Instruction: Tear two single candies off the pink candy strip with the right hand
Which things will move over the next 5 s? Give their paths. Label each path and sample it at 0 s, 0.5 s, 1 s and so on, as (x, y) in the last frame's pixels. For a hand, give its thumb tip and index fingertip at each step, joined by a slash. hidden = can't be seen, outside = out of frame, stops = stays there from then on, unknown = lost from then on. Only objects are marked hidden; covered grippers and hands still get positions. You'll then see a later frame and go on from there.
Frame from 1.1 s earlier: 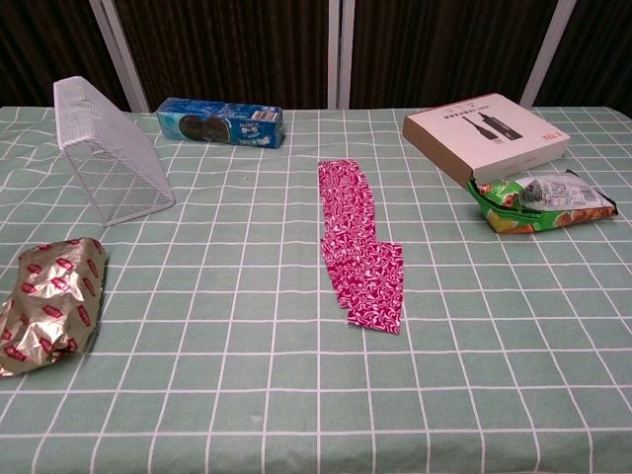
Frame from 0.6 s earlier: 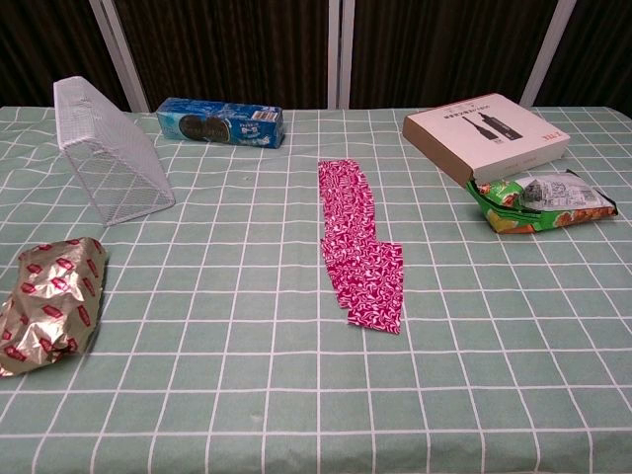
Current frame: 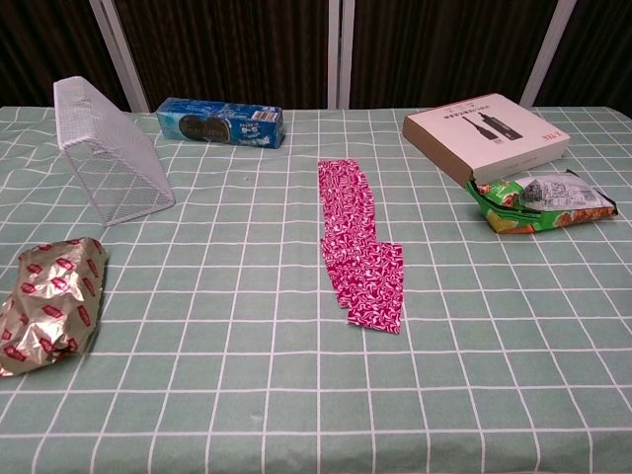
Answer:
pink patterned card-like candy packet: (376, 292) (376, 292) (376, 292) (376, 292) (372, 291) (372, 291) (386, 293) (429, 297) (489, 302) (509, 306) (509, 306)
pink patterned card-like candy packet: (376, 275) (376, 275) (376, 275) (376, 275) (373, 275) (373, 275) (378, 276) (386, 279) (391, 282) (389, 282) (384, 281)
right robot hand: outside (559, 249)/(521, 222) (479, 288)/(429, 270) (426, 290)/(387, 275) (415, 293)/(379, 283) (406, 291)/(365, 271) (429, 299)/(388, 277) (471, 300)/(428, 277) (522, 298)/(477, 277) (499, 290)/(457, 275) (440, 286)/(402, 271)

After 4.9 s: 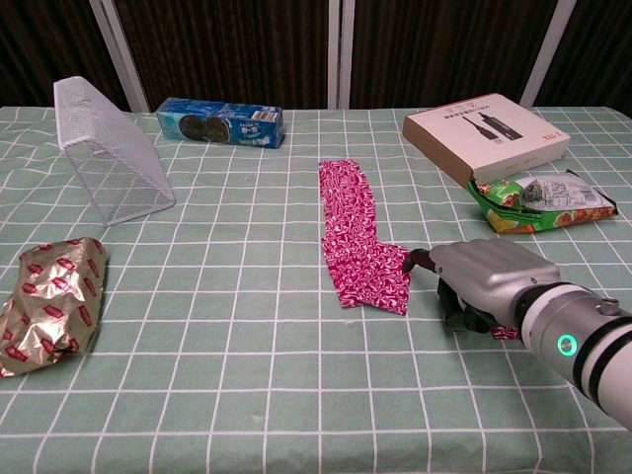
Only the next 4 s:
pink patterned card-like candy packet: (386, 280) (373, 284) (373, 284) (368, 302) (340, 316) (300, 320) (270, 322) stops
right robot hand: (442, 285)/(405, 271) (430, 289)/(391, 272) (422, 294)/(384, 277) (419, 314)/(378, 293) (390, 324)/(351, 304) (350, 327)/(313, 306) (316, 331)/(281, 308) (305, 311)/(270, 284) (472, 101)/(420, 91)

